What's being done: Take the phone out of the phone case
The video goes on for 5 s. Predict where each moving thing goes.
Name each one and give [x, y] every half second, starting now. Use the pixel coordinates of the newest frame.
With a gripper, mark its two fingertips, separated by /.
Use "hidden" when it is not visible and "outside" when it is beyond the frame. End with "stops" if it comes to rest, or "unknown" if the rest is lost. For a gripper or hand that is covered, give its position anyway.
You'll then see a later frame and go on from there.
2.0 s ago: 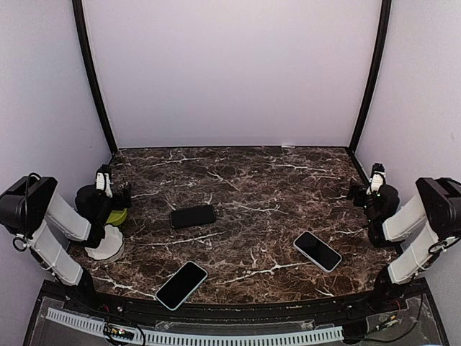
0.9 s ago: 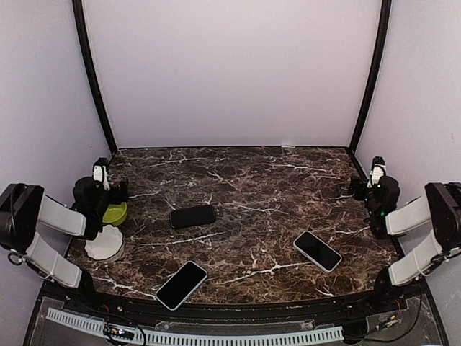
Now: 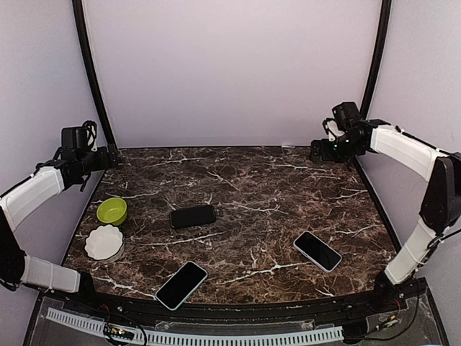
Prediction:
black-screen smartphone: [317, 251] [317, 251] [316, 252] [313, 257] [310, 262] [310, 262] [310, 262] [310, 262] [310, 262] [300, 252] [281, 225]
pale lavender phone case: [317, 252] [317, 252] [316, 253] [313, 258] [310, 263] [310, 263] [310, 263] [310, 263] [310, 263] [300, 253] [281, 226]
robot's left gripper: [91, 157]/[116, 153] [100, 157]/[125, 153] [103, 156]/[128, 153] [104, 155]/[129, 153] [104, 153]/[129, 151] stops
robot's right gripper: [311, 158]/[336, 158] [300, 218]/[326, 215] [301, 242]/[326, 239] [293, 252]/[318, 247] [287, 271]/[310, 255] [277, 258]/[297, 237] [290, 259]/[303, 234] [290, 268]/[302, 245] [292, 269]/[302, 246] [284, 260]/[292, 241] [259, 219]/[275, 204]

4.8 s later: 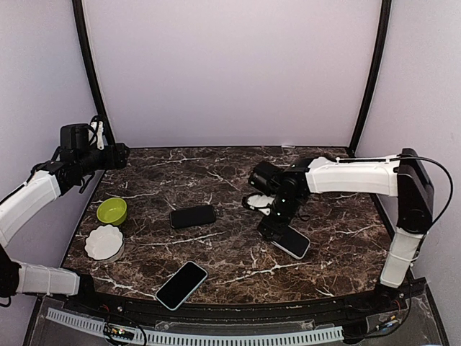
black-screen smartphone: [287, 239] [274, 209] [263, 183] [262, 171] [263, 164] [264, 162] [265, 161] [265, 161] [265, 168] [263, 174] [257, 175]
pale lavender phone case: [287, 240] [274, 209] [263, 183] [262, 171] [263, 164] [264, 162] [265, 161] [265, 161] [265, 168] [263, 174] [257, 175]
robot's left gripper: [104, 151]/[129, 150] [113, 155]/[137, 155] [136, 160]/[156, 159] [174, 163]/[186, 163] [215, 172]/[224, 174] [233, 166]/[241, 167] [241, 169]/[246, 170] [247, 168]/[248, 168] [246, 173]/[247, 173] [241, 182]/[242, 183] [231, 178]/[232, 179]
robot's right gripper: [268, 238]/[280, 220] [256, 198]/[275, 189] [259, 159]/[279, 166] [263, 149]/[279, 165] [269, 141]/[284, 159] [270, 140]/[285, 159] [271, 140]/[285, 158] [271, 139]/[285, 158] [283, 127]/[305, 145] [287, 145]/[308, 141] [282, 172]/[297, 159]

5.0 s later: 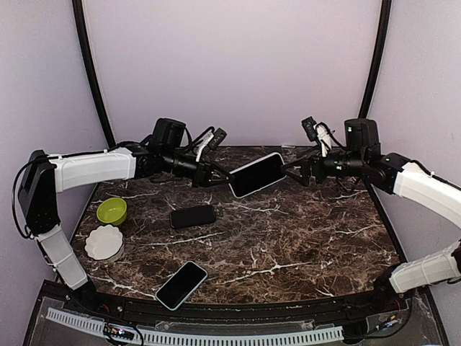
black-screen smartphone: [257, 175] [256, 177] [255, 179] [255, 178] [254, 181] [254, 184] [254, 186] [255, 194] [248, 198] [239, 199] [236, 208]
pale lavender phone case: [257, 175] [256, 177] [255, 179] [255, 178] [254, 181] [254, 184] [254, 186] [255, 194] [248, 198] [239, 198] [236, 207]
robot's left gripper: [232, 178]/[233, 179] [227, 181]/[227, 182] [227, 182]/[227, 183] [228, 180]/[227, 182] [228, 180]/[227, 182] [227, 185]/[226, 187] [227, 187]/[227, 188] [228, 183]/[226, 192] [208, 175]/[205, 193] [190, 194]/[186, 220] [193, 194]/[188, 217]
robot's right gripper: [282, 169]/[298, 157] [288, 196]/[294, 174] [279, 192]/[279, 179] [278, 184]/[276, 175] [276, 182]/[273, 176] [275, 183]/[273, 177] [273, 188]/[272, 182] [270, 187]/[269, 186] [268, 193]/[268, 191] [259, 197]/[258, 194] [255, 209]/[254, 205]

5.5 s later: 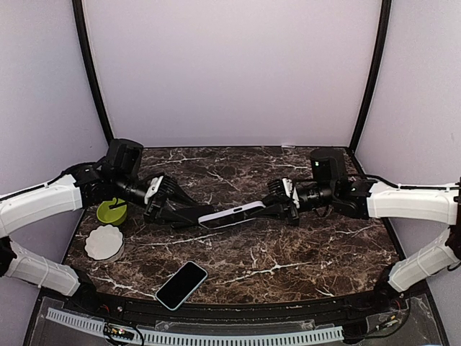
black-screen smartphone: [233, 216] [230, 218] [228, 220] [227, 220] [226, 220] [225, 222] [223, 224] [222, 227] [221, 230] hidden hidden
pale lavender phone case: [233, 215] [230, 217] [228, 219] [227, 218] [226, 218] [225, 221] [223, 224] [222, 227] [221, 230] [220, 232] [219, 239]
robot's left gripper: [198, 206]/[192, 223] [202, 211]/[195, 229] [203, 214]/[196, 231] [202, 218]/[197, 231] [200, 223]/[197, 231] [199, 227]/[196, 234] [197, 230]/[194, 236] [196, 232]/[194, 238] [196, 234]/[193, 240] [196, 237]/[193, 242] [195, 241]/[192, 247]
robot's right gripper: [251, 214]/[250, 211] [249, 216]/[248, 212] [247, 217]/[246, 214] [245, 218]/[244, 214] [244, 218]/[243, 214] [243, 221]/[242, 217] [241, 223]/[240, 219] [239, 225]/[238, 222] [238, 227]/[237, 223] [237, 229]/[236, 226] [235, 234]/[234, 230]

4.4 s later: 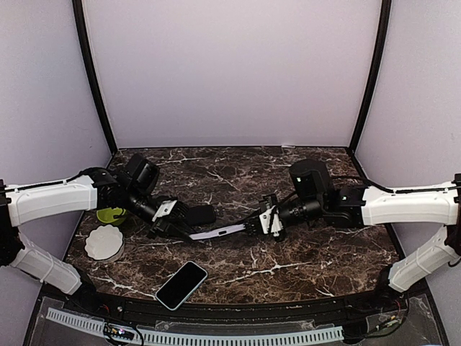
pale lavender phone case: [220, 231] [220, 238] [219, 245] [218, 250] [216, 254] [215, 256] [215, 254] [215, 250] [215, 247] [217, 233] [226, 190]
robot's left gripper: [196, 236]/[194, 242] [195, 240]/[192, 246] [193, 250]/[190, 255] [193, 255]/[190, 259] [192, 260]/[189, 264] [191, 263]/[188, 266] [191, 260]/[190, 263] [189, 254]/[187, 257] [192, 239]/[187, 253] [190, 210]/[187, 231] [174, 177]/[180, 199]
robot's right gripper: [237, 229]/[236, 225] [236, 233]/[235, 230] [234, 241]/[232, 237] [233, 245]/[232, 241] [232, 252]/[230, 249] [229, 255]/[227, 252] [229, 253]/[227, 250] [227, 252]/[225, 249] [227, 249]/[226, 246] [231, 234]/[231, 230] [244, 191]/[245, 188]

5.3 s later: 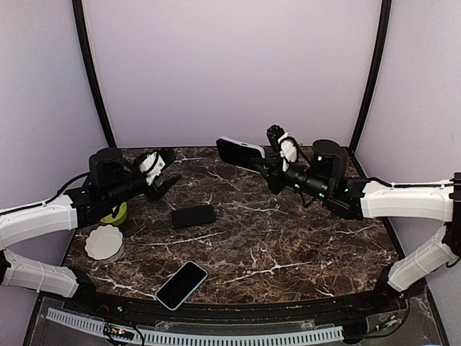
black-screen smartphone: [241, 155] [243, 113] [224, 124] [213, 126] [205, 132] [198, 137] [195, 142] [193, 136] [191, 133] stops
pale lavender phone case: [241, 155] [243, 113] [224, 124] [213, 126] [205, 132] [198, 137] [195, 142] [193, 136] [191, 133] stops
robot's left gripper: [168, 158]/[180, 177] [170, 143]/[179, 153] [182, 151]/[181, 160] [183, 150]/[183, 157] [182, 150]/[180, 158] [182, 153]/[179, 162] [178, 155]/[175, 163] [175, 154]/[171, 166] [173, 150]/[171, 159] stops
robot's right gripper: [252, 160]/[254, 158] [254, 118]/[256, 118] [240, 128]/[241, 129] [233, 129]/[233, 129] [224, 136]/[224, 137] [218, 139]/[218, 139] [216, 143]/[216, 143] [215, 136]/[215, 137] [214, 135]/[213, 136] [211, 138]/[211, 139] [209, 139]/[209, 140]

